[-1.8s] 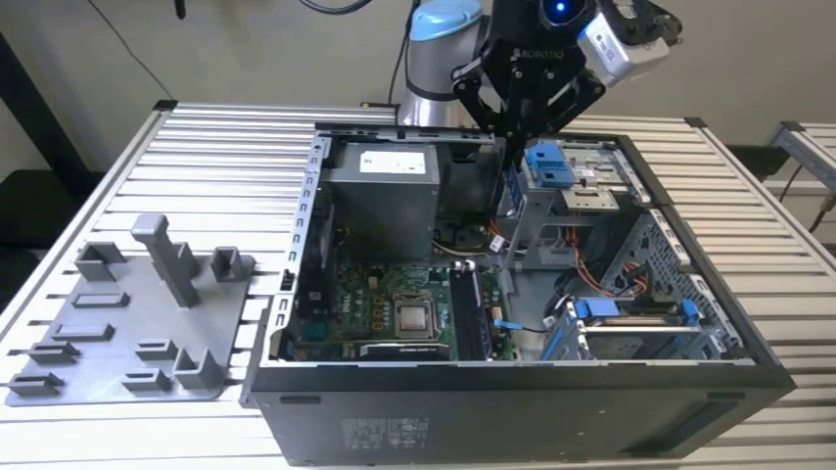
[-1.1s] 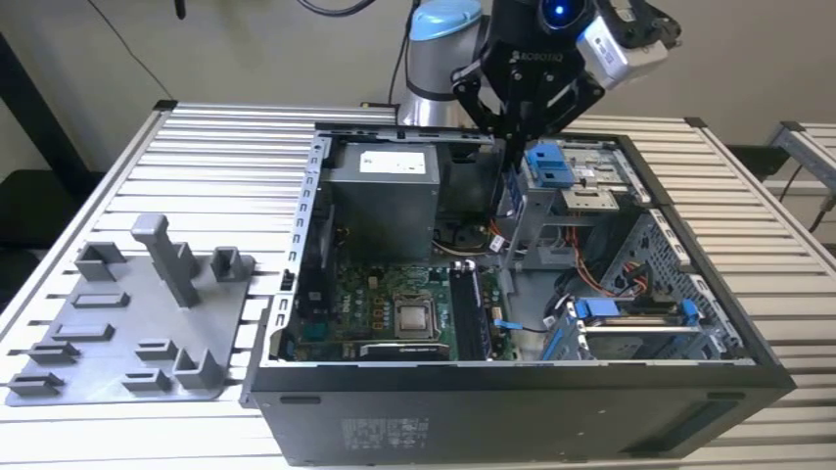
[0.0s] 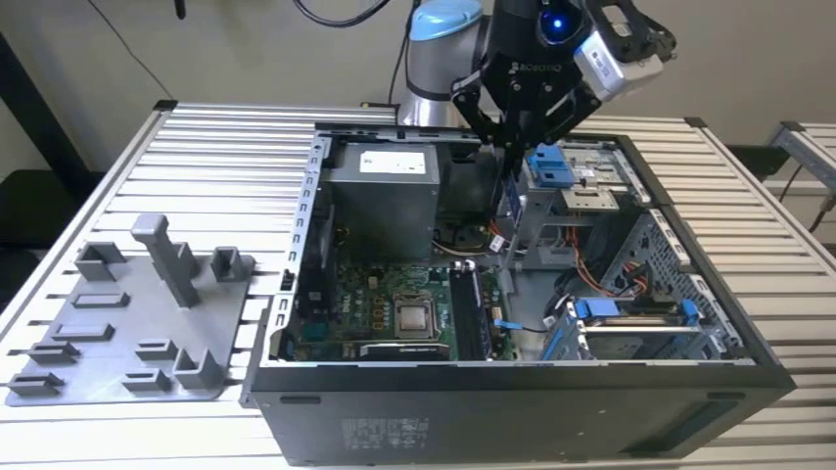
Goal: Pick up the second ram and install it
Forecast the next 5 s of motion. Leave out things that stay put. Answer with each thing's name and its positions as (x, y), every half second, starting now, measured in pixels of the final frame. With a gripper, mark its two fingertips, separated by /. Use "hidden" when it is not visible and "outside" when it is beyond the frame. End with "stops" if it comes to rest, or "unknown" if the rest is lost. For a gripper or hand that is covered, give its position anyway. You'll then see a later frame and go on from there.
RAM stick: (512, 198) (511, 204) (510, 209) (509, 214) (509, 218) (508, 223) (507, 226) (507, 229) (507, 232) (506, 240) (505, 245)
gripper: (508, 173)/(505, 173) (509, 176)/(505, 177) (508, 183)/(504, 183) (507, 186)/(503, 186) (506, 190)/(503, 190) (506, 193)/(502, 193) (505, 196)/(502, 196) (505, 198)/(501, 198) (505, 203)/(501, 203) (504, 210)/(500, 210) (503, 214)/(499, 214)

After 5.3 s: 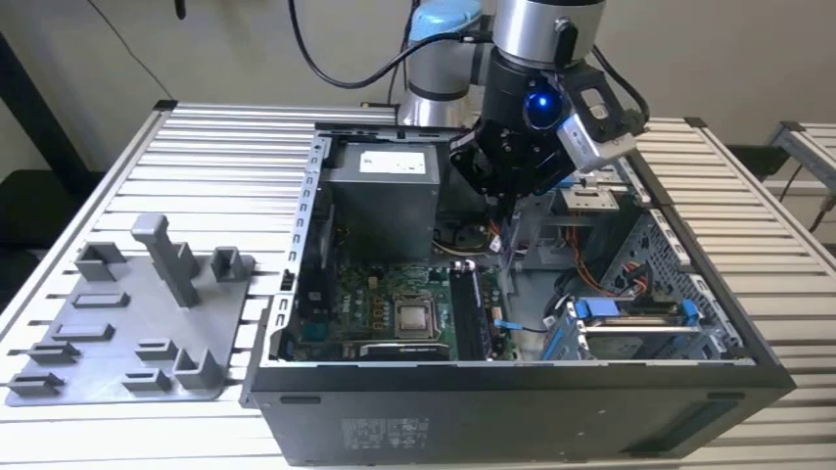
RAM stick: (504, 248) (503, 251) (503, 255) (502, 258) (501, 262) (500, 265) (499, 269) (498, 272) (497, 275) (496, 277) (492, 281)
gripper: (502, 217)/(499, 217) (502, 220)/(498, 220) (501, 223)/(497, 223) (499, 226)/(496, 226) (498, 231)/(494, 231) (496, 236)/(493, 236) (497, 240)/(494, 240) (496, 244)/(493, 244) (495, 250)/(492, 250) (493, 256)/(490, 256) (487, 260)/(484, 260)

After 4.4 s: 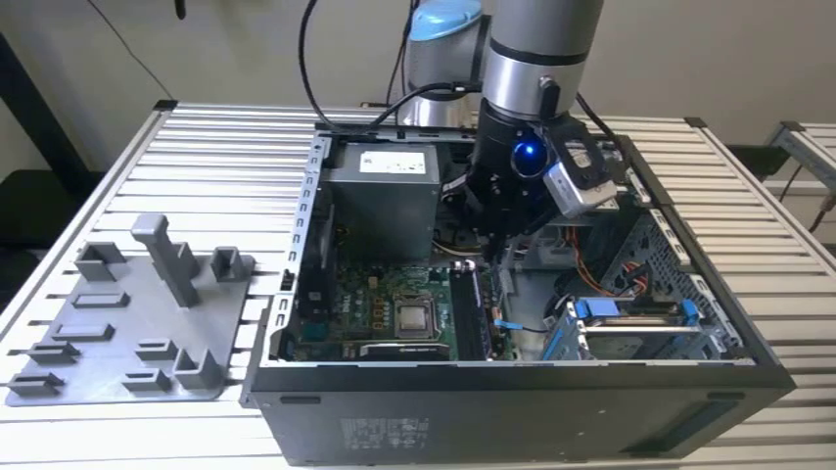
RAM stick: (496, 277) (493, 280) (489, 284) (482, 291) (476, 299) (473, 304) (470, 309) (470, 310) stops
gripper: (494, 255)/(490, 255) (489, 260)/(485, 260) (483, 263)/(480, 263) (477, 268)/(474, 268) (473, 273)/(469, 273) (470, 278)/(467, 278) (468, 282)/(465, 282) (468, 283)/(465, 283) (468, 284)/(465, 284) (468, 290)/(465, 290) (467, 292)/(464, 292)

